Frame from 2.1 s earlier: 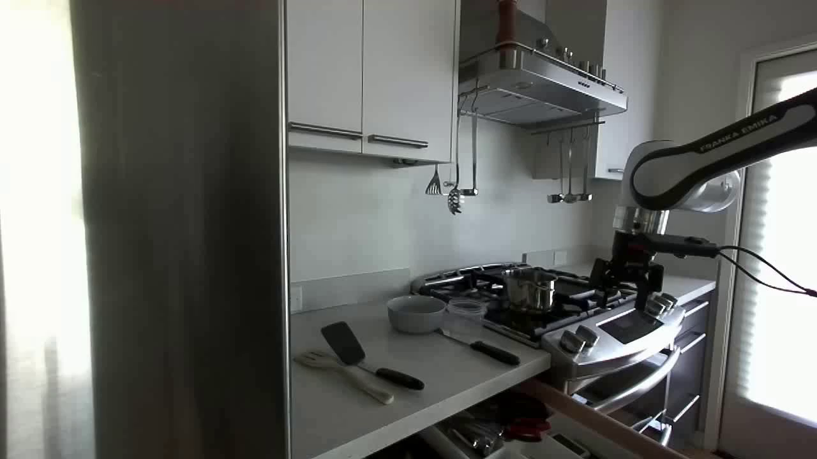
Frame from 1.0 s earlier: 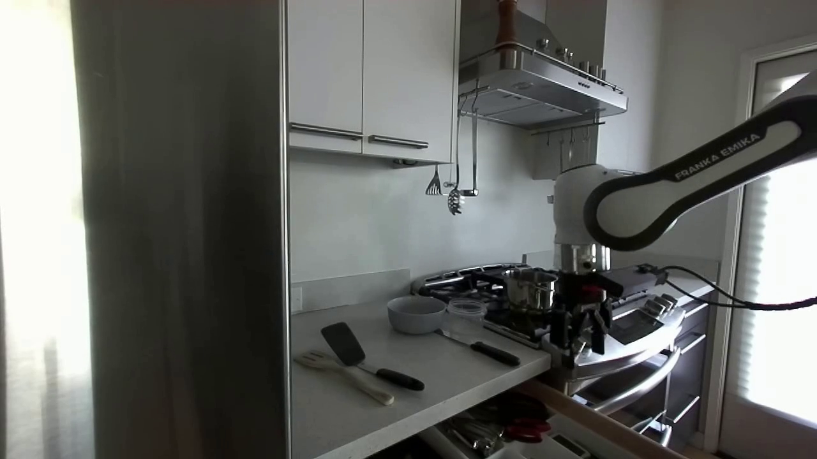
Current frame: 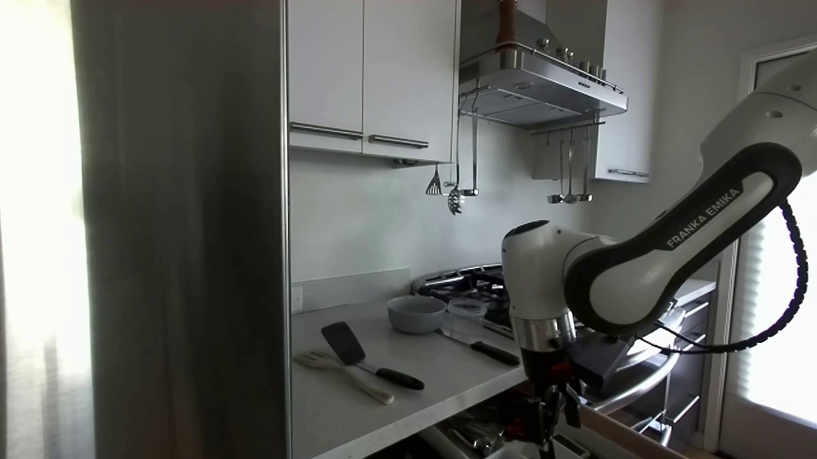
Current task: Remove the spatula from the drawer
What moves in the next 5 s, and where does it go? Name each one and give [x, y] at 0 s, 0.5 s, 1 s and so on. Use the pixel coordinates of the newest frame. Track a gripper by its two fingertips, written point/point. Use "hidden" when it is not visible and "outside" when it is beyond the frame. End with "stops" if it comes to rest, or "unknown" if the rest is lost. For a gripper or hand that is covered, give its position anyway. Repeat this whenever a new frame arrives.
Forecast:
gripper: [571, 425]/[548, 458] [566, 437]/outside outside outside outside outside outside outside outside outside [502, 435]/[499, 443]

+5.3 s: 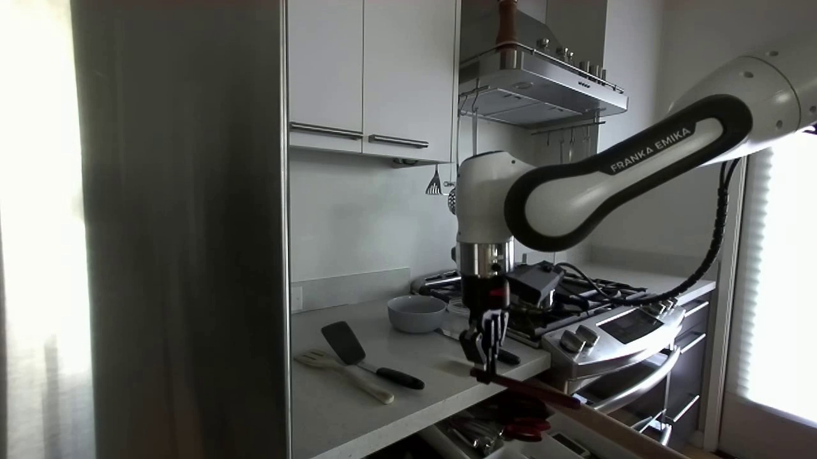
white spatula with red handle: [507, 382] [491, 367] [475, 352] [458, 347] [443, 356] [435, 354] stops
gripper: [488, 374]/[483, 379] [483, 354]/[478, 358] [477, 330]/[472, 334] [454, 344]/[449, 347] [440, 355]/[435, 358] [435, 350]/[430, 353] [429, 353]/[425, 356] [429, 343]/[415, 351] [440, 303]/[414, 312] [466, 253]/[439, 257] [513, 229]/[484, 232]

